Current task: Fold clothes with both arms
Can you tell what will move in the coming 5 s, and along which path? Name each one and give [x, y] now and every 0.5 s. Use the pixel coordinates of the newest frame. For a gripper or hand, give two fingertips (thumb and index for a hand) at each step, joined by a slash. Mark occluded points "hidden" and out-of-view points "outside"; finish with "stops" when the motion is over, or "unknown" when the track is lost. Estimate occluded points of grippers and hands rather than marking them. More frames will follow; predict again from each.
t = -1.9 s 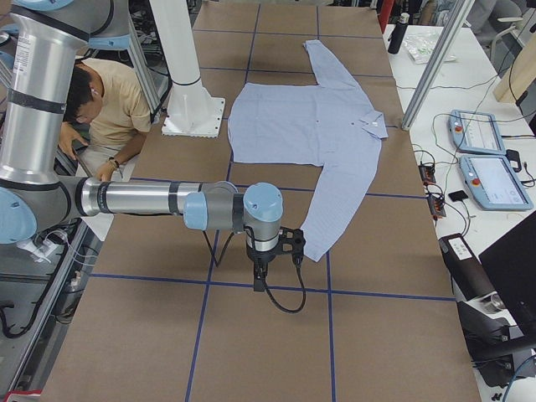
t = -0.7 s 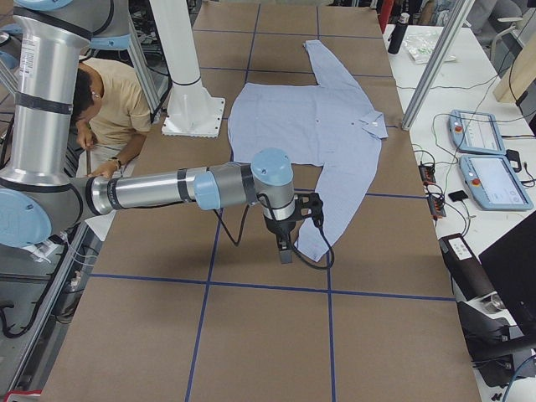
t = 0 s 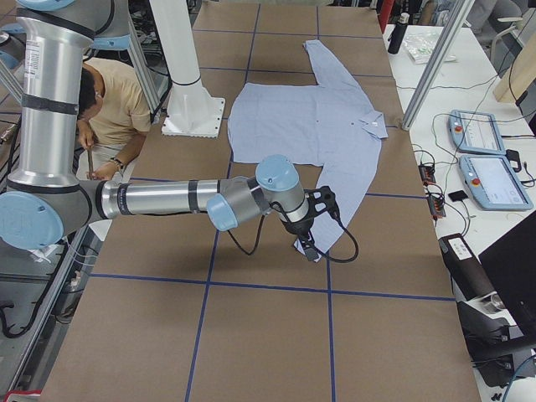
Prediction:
light blue shirt: [314, 134] [314, 134] [314, 134] [314, 134] [314, 134] [314, 134] [314, 134] [314, 133] [314, 131] [312, 127] [310, 123]
robot's right gripper: [305, 229]/[314, 255] [309, 225]/[313, 249] [305, 233]/[305, 253] [303, 240]/[302, 254] [302, 240]/[301, 253] [302, 240]/[301, 252] [301, 241]/[301, 251] [302, 241]/[302, 241] [316, 206]/[316, 206] [337, 140]/[337, 140] [353, 91]/[353, 91]

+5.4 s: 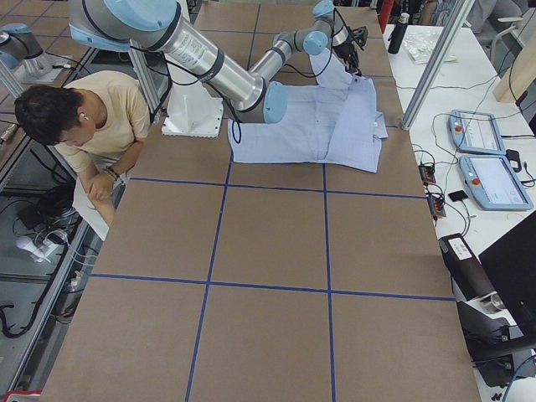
robot's left gripper: outside outside outside outside [326, 5]/[320, 13] [320, 21]/[315, 29] [314, 32]/[309, 40] [312, 36]/[307, 43] [309, 40]/[305, 46] [308, 43]/[305, 47] [307, 45]/[307, 45]
robot's right gripper: [359, 77]/[359, 77] [346, 72]/[346, 72] [348, 58]/[345, 69] [353, 64]/[352, 76] [344, 100]/[347, 116] [323, 144]/[329, 163] [317, 156]/[322, 177] stops

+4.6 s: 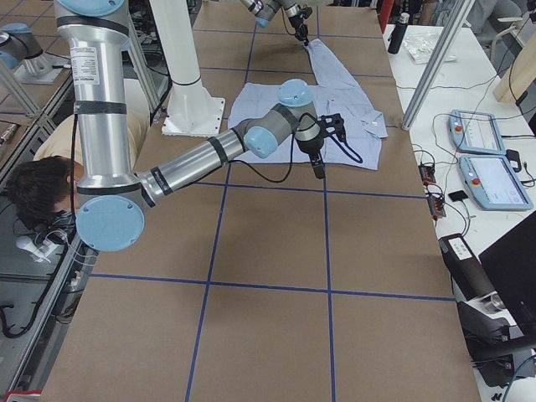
robot's left gripper: [308, 44]/[306, 46] [307, 45]/[307, 45] [325, 40]/[325, 40] [347, 38]/[347, 39] [348, 61]/[348, 61] [346, 97]/[346, 97] [328, 118]/[329, 120] [327, 99]/[326, 109] [310, 66]/[305, 73] [288, 47]/[283, 53] [268, 60]/[265, 65]
robot's right gripper: [317, 156]/[322, 177] [317, 155]/[322, 177] [317, 154]/[322, 175] [318, 154]/[323, 176] [319, 152]/[323, 174] [319, 152]/[323, 173] [320, 149]/[324, 170] [321, 131]/[322, 152] [299, 116]/[296, 136] [272, 115]/[267, 133] [263, 115]/[257, 132]

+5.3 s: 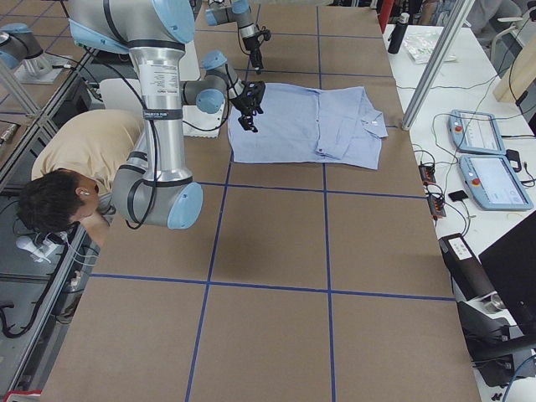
green-handled reacher tool: hidden hidden hidden hidden hidden hidden hidden [60, 255] [57, 232] [49, 187] [49, 162]
hand on the left: outside outside outside outside outside outside outside [78, 214]/[84, 222] [62, 200]/[68, 208] [32, 171]/[37, 180] [19, 149]/[20, 158]
robot's left gripper: [262, 69]/[260, 74] [260, 79]/[258, 84] [257, 82]/[255, 86] [253, 84]/[251, 88] stops
robot's right gripper: [261, 115]/[257, 132] [262, 118]/[257, 135] [262, 117]/[257, 134] [262, 117]/[257, 134] [262, 117]/[257, 134] [261, 118]/[256, 135] [260, 131]/[255, 150] [258, 147]/[254, 158] [250, 153]/[248, 160] [243, 154]/[241, 162] [241, 158]/[238, 164]

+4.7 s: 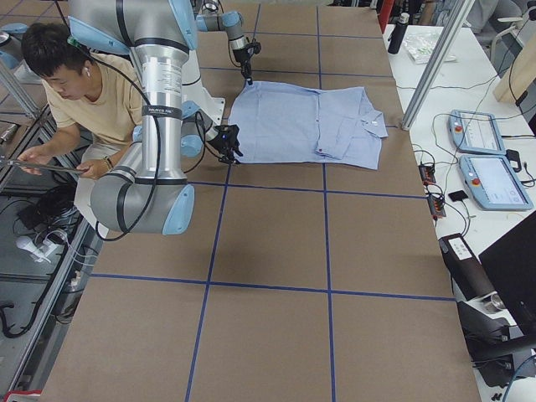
light blue shirt: [307, 126] [307, 126] [307, 126] [307, 123] [306, 121] [301, 119] [297, 118] [303, 120] [309, 122] [312, 123] [314, 124]
green-handled reacher tool: [46, 168] [52, 158] [57, 149] [60, 147] [61, 148] [62, 148] [64, 148] [64, 148] [65, 148] [60, 159] [52, 175]
hand on the left: [19, 158]/[23, 168] [19, 142]/[18, 151] [19, 126]/[12, 133] [22, 121]/[15, 128] [26, 120]/[18, 126] [28, 119]/[21, 125] [30, 119]/[22, 123] [29, 118]/[21, 114] [27, 117]/[19, 106] [41, 144]/[34, 139] [60, 182]/[55, 190]
robot's left gripper: [252, 85]/[251, 85] [252, 85]/[251, 85] [251, 85]/[251, 85] [251, 84]/[251, 84] [242, 68]/[242, 68] [238, 39]/[238, 39] [278, 44]/[278, 44] [313, 58]/[313, 58] [329, 70]/[329, 70] [338, 81]/[338, 81] [340, 83]/[339, 83]
robot's right gripper: [242, 156]/[239, 164] [240, 158]/[238, 164] [238, 158]/[237, 163] [238, 154]/[238, 155] [241, 122]/[241, 122] [239, 95]/[239, 95] [283, 100]/[283, 100] [317, 112]/[317, 113] [333, 115]/[333, 116] [346, 126]/[346, 126] [350, 137]/[350, 138]

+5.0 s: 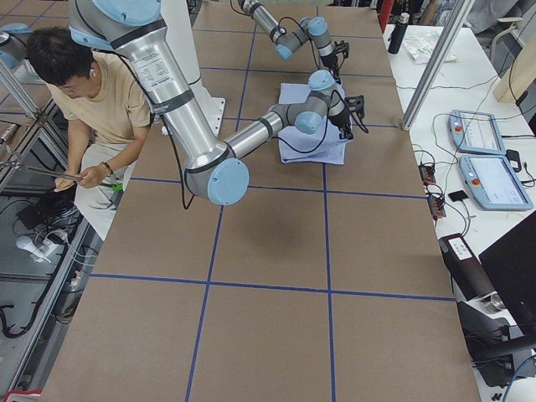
light blue shirt: [314, 124] [315, 125] [316, 126] [316, 126] [316, 126] [315, 126] [314, 125] [323, 118] [333, 110] [339, 106] [338, 107]
green-handled reacher tool: [52, 174] [63, 199] [74, 214] [82, 208] [90, 203] [91, 207] [85, 218] stops
hand on the left: [60, 182]/[55, 190] [65, 187]/[58, 196] [70, 185]/[64, 195] [77, 170]/[74, 181] [83, 156]/[84, 167] [91, 145]/[96, 156] [100, 139]/[109, 147] [103, 136]/[111, 146] [106, 134]/[112, 146] stops
hand on the right: [80, 175]/[79, 183] [81, 184]/[83, 193] [83, 190]/[87, 201] [85, 191]/[91, 203] [88, 193]/[94, 206] [87, 193]/[93, 207] [85, 192]/[90, 206] [84, 189]/[88, 203] [83, 187]/[86, 199] stops
robot's left gripper: [339, 83]/[339, 83] [342, 76]/[339, 82] [322, 63]/[317, 69] [291, 77]/[288, 83] [283, 87]/[281, 91] [283, 90]/[282, 93] [285, 89]/[285, 89] [321, 72]/[320, 73] [360, 73]/[360, 74] [372, 69]/[372, 73] [372, 48]/[369, 58]
robot's right gripper: [350, 137]/[350, 137] [352, 132]/[352, 142] [351, 124]/[351, 143] [350, 124]/[350, 144] [350, 124]/[350, 143] [350, 124]/[350, 144] [349, 125]/[349, 144] [348, 125]/[348, 144] [347, 125]/[347, 144] [344, 124]/[344, 143] [340, 114]/[338, 132]

